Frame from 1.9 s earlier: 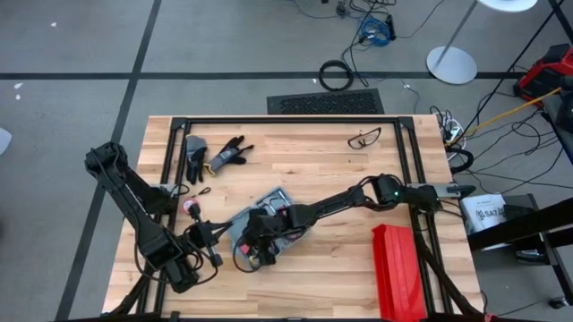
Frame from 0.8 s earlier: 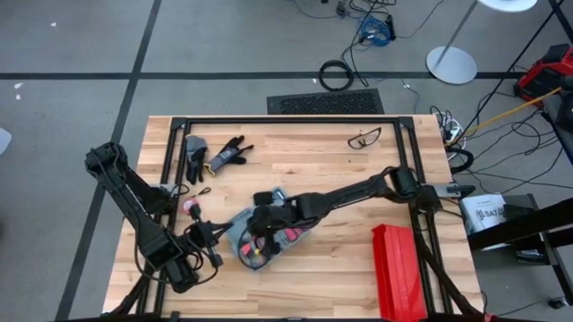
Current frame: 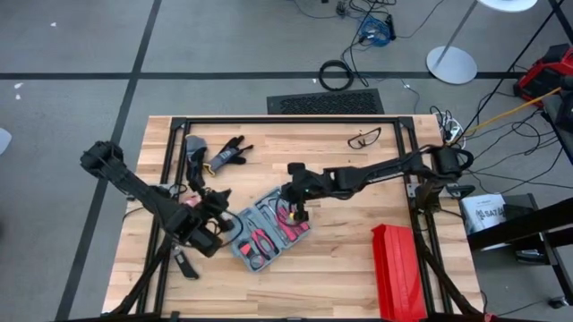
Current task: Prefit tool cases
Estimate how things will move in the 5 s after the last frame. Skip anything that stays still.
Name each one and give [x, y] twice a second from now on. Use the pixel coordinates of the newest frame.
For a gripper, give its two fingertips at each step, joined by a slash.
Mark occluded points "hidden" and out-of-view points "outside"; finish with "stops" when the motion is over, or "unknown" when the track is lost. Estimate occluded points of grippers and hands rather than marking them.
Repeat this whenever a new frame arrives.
robot's left gripper: [232, 189]/[232, 190] [206, 195]/[208, 202] [194, 202]/[200, 206] [196, 209]/[202, 212] [199, 205]/[200, 206] [199, 190]/[199, 190] [206, 193]/[206, 193] [241, 187]/[241, 187] [240, 183]/[243, 190] [242, 181]/[240, 189] [241, 184]/[238, 191]
robot's right gripper: [279, 196]/[279, 196] [290, 195]/[290, 188] [287, 200]/[286, 188] [282, 203]/[282, 190] [282, 208]/[281, 195] [282, 208]/[281, 194] [282, 208]/[281, 195] [282, 208]/[281, 195] [283, 210]/[282, 197] [287, 217]/[286, 204] [289, 220]/[287, 207]

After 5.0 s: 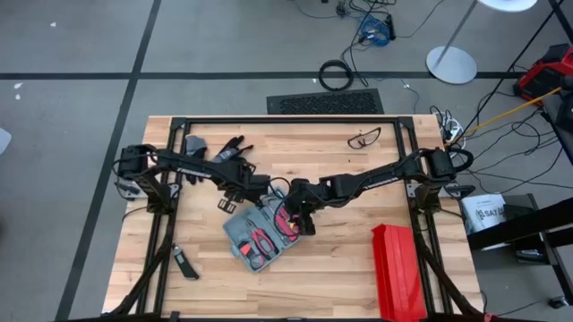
pink tape measure: hidden hidden hidden [252, 191] [252, 185] hidden hidden hidden hidden hidden [249, 223]
robot's left gripper: [241, 184]/[238, 191] [241, 185]/[237, 192] [240, 187]/[239, 188] [257, 180]/[257, 180] [255, 173]/[255, 173] [253, 199]/[253, 199] [250, 221]/[250, 221] [244, 209]/[244, 209] [244, 230]/[244, 230] [253, 227]/[253, 228] [251, 231]/[251, 232]

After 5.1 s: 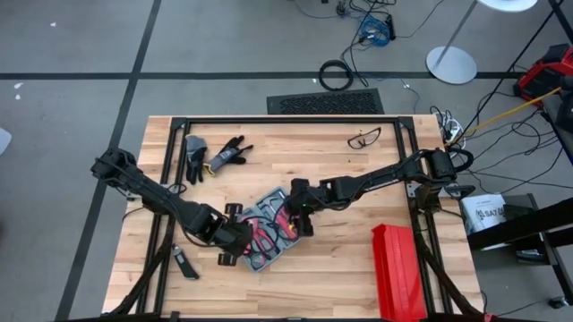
robot's left gripper: [246, 234]/[246, 235] [243, 240]/[244, 241] [243, 233]/[243, 234] [238, 215]/[238, 216] [230, 222]/[230, 223] [224, 232]/[225, 234] [230, 236]/[231, 237] [233, 235]/[234, 236] [235, 233]/[235, 235] stops
robot's right gripper: [287, 221]/[286, 207] [268, 212]/[268, 212] [255, 219]/[255, 219] [257, 236]/[257, 236] [269, 217]/[269, 217] [261, 217]/[261, 217] [265, 216]/[265, 216] [260, 218]/[260, 218] [260, 222]/[260, 222] [258, 220]/[258, 220] [253, 224]/[253, 224]

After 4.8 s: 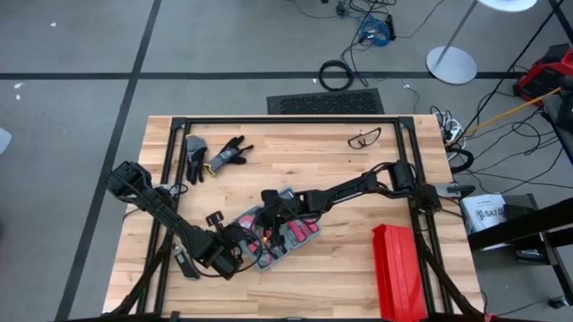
robot's left gripper: [236, 232]/[237, 233] [239, 234]/[240, 235] [243, 234]/[244, 235] [245, 219]/[245, 220] [245, 218]/[245, 219] [249, 221]/[249, 222] [246, 218]/[246, 219] [247, 218]/[247, 219] [248, 217]/[248, 218] [250, 220]/[250, 221] [244, 220]/[244, 220]
robot's right gripper: [255, 223]/[255, 223] [252, 220]/[252, 220] [255, 218]/[255, 218] [256, 236]/[256, 236] [253, 228]/[253, 228] [253, 226]/[253, 226] [248, 229]/[248, 229] [247, 232]/[247, 232] [247, 230]/[247, 230] [263, 224]/[263, 224] [265, 226]/[265, 226]

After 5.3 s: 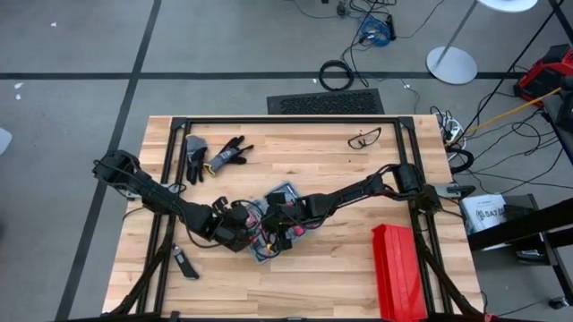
gray plastic tool case: [276, 222] [278, 224] [278, 224] [278, 224] [278, 224] [278, 223] [278, 224] [278, 225] [278, 226] [281, 230] [279, 234]
robot's left gripper: [244, 222]/[244, 222] [252, 223]/[252, 223] [231, 238]/[231, 238] [233, 235]/[233, 235] [234, 231]/[234, 231] [241, 219]/[241, 219] [242, 217]/[242, 217] [243, 216]/[243, 216] [243, 216]/[243, 216] [247, 216]/[247, 216] [255, 218]/[255, 218]
robot's right gripper: [264, 226]/[264, 226] [264, 220]/[264, 220] [317, 186]/[317, 186] [323, 198]/[323, 198] [316, 204]/[316, 204] [313, 210]/[313, 210] [312, 210]/[312, 210] [311, 210]/[311, 210] [310, 214]/[310, 214] [302, 210]/[302, 210] [297, 213]/[297, 213]

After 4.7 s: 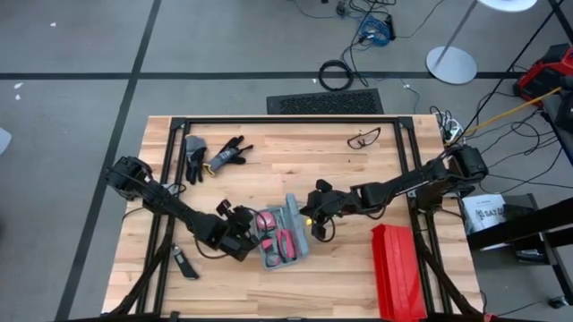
gray plastic tool case: [282, 232] [277, 235] [272, 238] [266, 240] [265, 241] [265, 240] [266, 238] [267, 236] [266, 231] [263, 223] [261, 217]
robot's left gripper: [252, 217]/[252, 217] [258, 218]/[258, 218] [256, 212]/[256, 212] [249, 203]/[249, 203] [249, 200]/[249, 200] [249, 201]/[249, 201] [250, 202]/[250, 202] [250, 202]/[250, 202] [253, 203]/[253, 203] [252, 213]/[252, 213] [257, 218]/[257, 218]
robot's right gripper: [299, 211]/[299, 211] [291, 215]/[291, 215] [275, 227]/[275, 227] [269, 229]/[269, 229] [257, 242]/[257, 242] [261, 241]/[261, 241] [260, 252]/[260, 252] [266, 282]/[266, 282] [271, 259]/[271, 259] [276, 243]/[276, 243] [283, 267]/[283, 267]

